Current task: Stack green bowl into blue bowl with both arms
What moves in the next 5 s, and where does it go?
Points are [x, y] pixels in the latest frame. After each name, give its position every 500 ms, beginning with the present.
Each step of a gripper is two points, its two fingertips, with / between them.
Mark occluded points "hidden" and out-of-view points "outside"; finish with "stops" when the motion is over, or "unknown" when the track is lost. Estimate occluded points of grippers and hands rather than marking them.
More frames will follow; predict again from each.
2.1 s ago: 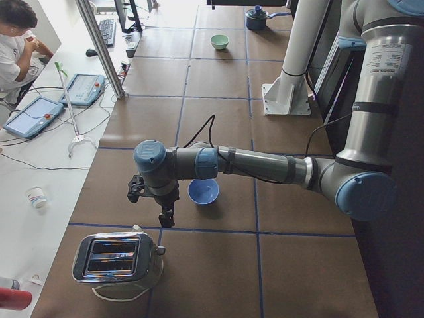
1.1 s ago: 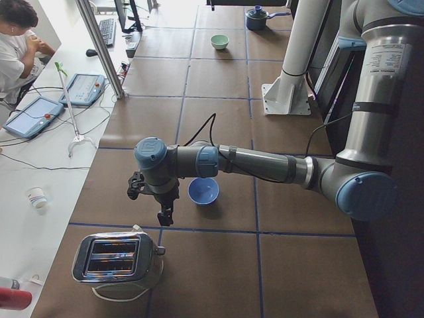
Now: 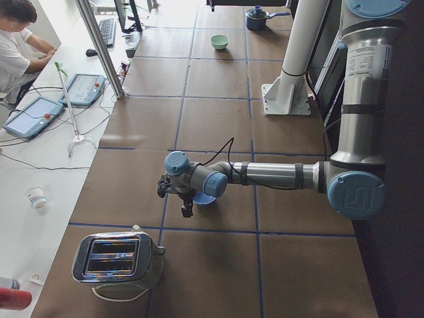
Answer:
blue bowl: [203, 191] hidden hidden hidden hidden [212, 91] stops
robot's left gripper: [191, 214]/[195, 195] [198, 216]/[201, 199] [197, 193]/[198, 191] [194, 126]/[194, 125] [209, 97]/[208, 96] [215, 99]/[215, 98] [215, 101]/[215, 99] [207, 97]/[205, 85] [204, 97]/[201, 83] [201, 97]/[198, 82] [193, 93]/[190, 78]
robot's right gripper: [214, 13]/[213, 8] [214, 13]/[213, 9] [215, 14]/[213, 10] [215, 15]/[213, 11] [215, 16]/[213, 12] [215, 17]/[213, 13] [215, 17]/[213, 13] [215, 23]/[213, 19] [218, 35]/[218, 32] [222, 42]/[221, 39] [221, 42]/[221, 42]

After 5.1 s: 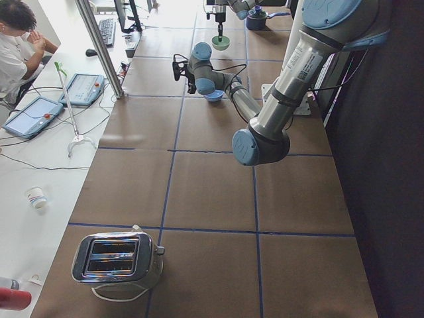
green bowl: [221, 43] [222, 62] hidden hidden hidden [213, 91] stops
robot's left gripper: [189, 92]/[186, 76] [179, 86]/[176, 70] [179, 86]/[175, 70] [179, 87]/[176, 70] [180, 86]/[176, 70] [180, 87]/[177, 71] [181, 90]/[177, 74] [182, 109]/[180, 92] [170, 151]/[174, 132] [154, 198]/[164, 176] [170, 227]/[179, 202]
robot's right gripper: [221, 42]/[221, 42] [224, 61]/[224, 61] [225, 78]/[225, 78] [220, 83]/[221, 82] [217, 84]/[218, 84] [214, 82]/[217, 81] [216, 68]/[222, 66] [207, 34]/[212, 33] [204, 13]/[205, 11] [208, 8]/[207, 4] [212, 2]/outside

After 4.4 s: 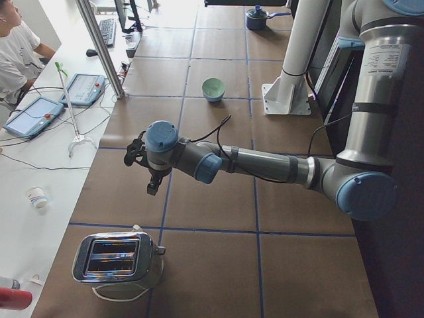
robot's left gripper: [155, 190]/[165, 168] [165, 224]/[175, 200] [185, 226]/[190, 201] [189, 216]/[192, 192] [191, 219]/[194, 195] [193, 220]/[198, 196] [192, 221]/[197, 198] [184, 217]/[191, 195] [180, 213]/[188, 191] stops
robot's right gripper: [207, 8]/[207, 5] [212, 3]/outside [216, 2]/outside [217, 3]/outside [217, 3]/outside [215, 7]/[214, 2] stops

